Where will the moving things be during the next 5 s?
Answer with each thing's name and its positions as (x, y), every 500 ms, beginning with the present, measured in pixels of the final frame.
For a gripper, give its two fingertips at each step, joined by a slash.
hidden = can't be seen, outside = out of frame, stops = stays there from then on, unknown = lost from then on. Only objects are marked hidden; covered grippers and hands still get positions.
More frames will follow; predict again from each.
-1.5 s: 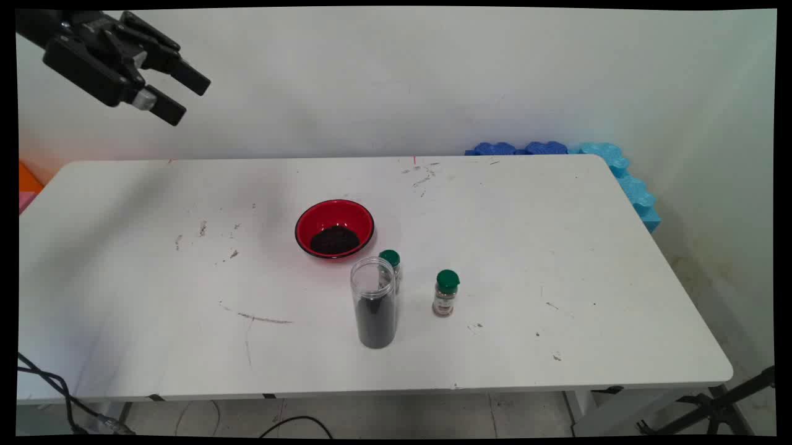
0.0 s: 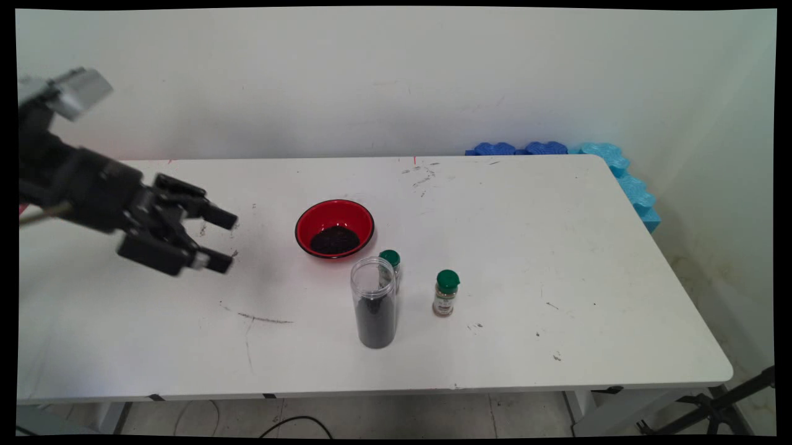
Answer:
clear jar with black grains: (375, 303) (375, 303) (375, 303) (375, 303) (375, 303) (375, 303) (376, 301) (357, 292) (332, 281) (299, 264) (271, 232)
black two-finger gripper: (229, 266)/(235, 222) (280, 285)/(282, 239) (331, 304)/(328, 255) (360, 315)/(354, 264) (372, 317)/(366, 268) (382, 318)/(374, 269) (387, 308)/(383, 274) (368, 300)/(367, 268) (339, 293)/(342, 258) (306, 274)/(313, 234) (275, 237)/(287, 204)

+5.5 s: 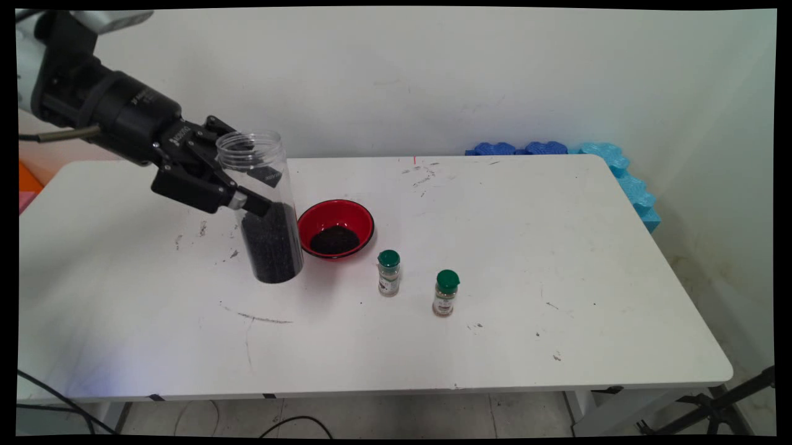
clear jar with black grains: (262, 208) (263, 212) (277, 218) (296, 227) (311, 231) (322, 232) (331, 227) (336, 214) (341, 204) (350, 196) (359, 189)
black two-finger gripper: (269, 208)/(280, 179) (272, 207)/(278, 185) (290, 204)/(289, 192) (312, 206)/(303, 204) (325, 205)/(308, 215) (333, 200)/(310, 224) (335, 196)/(312, 228) (337, 188)/(315, 225) (340, 181)/(322, 218) (347, 176)/(332, 215) (354, 172)/(341, 211)

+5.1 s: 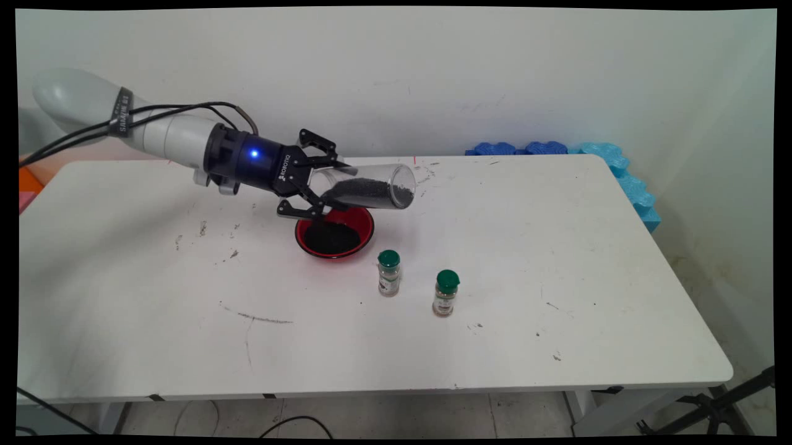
clear jar with black grains: (361, 187) (369, 185) (371, 187) (371, 191) (369, 194) (366, 182) (362, 170) (358, 151) (350, 141) (343, 130) (340, 124)
black two-finger gripper: (356, 171)/(344, 210) (363, 169)/(352, 207) (366, 169)/(354, 205) (368, 168)/(355, 203) (368, 164)/(353, 198) (368, 154)/(353, 179) (368, 143)/(353, 161) (368, 128)/(354, 139) (361, 124)/(352, 125) (356, 117)/(349, 111) (354, 114)/(346, 101)

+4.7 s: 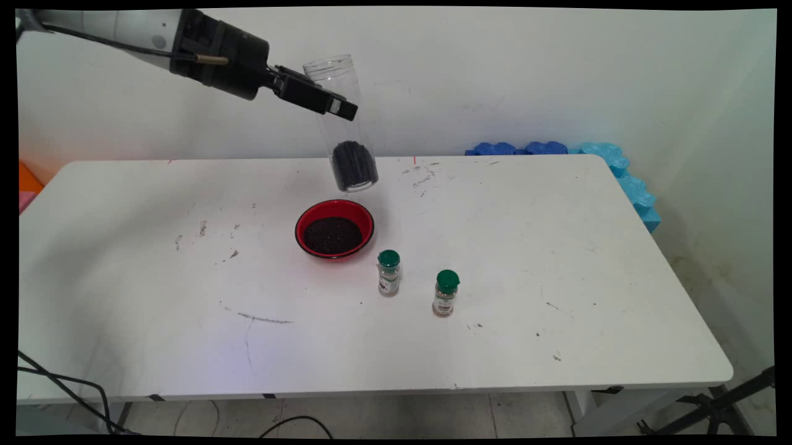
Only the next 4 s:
clear jar with black grains: (342, 125) (339, 123) (336, 125) (329, 140) (317, 178) (311, 224) (332, 263) (352, 285) (362, 293)
black two-finger gripper: (355, 114)/(348, 104) (353, 114)/(344, 99) (349, 119)/(341, 100) (342, 135)/(336, 113) (329, 175)/(326, 151) (323, 225)/(322, 196) (344, 270)/(341, 237) (365, 293)/(361, 259) (375, 300)/(371, 268)

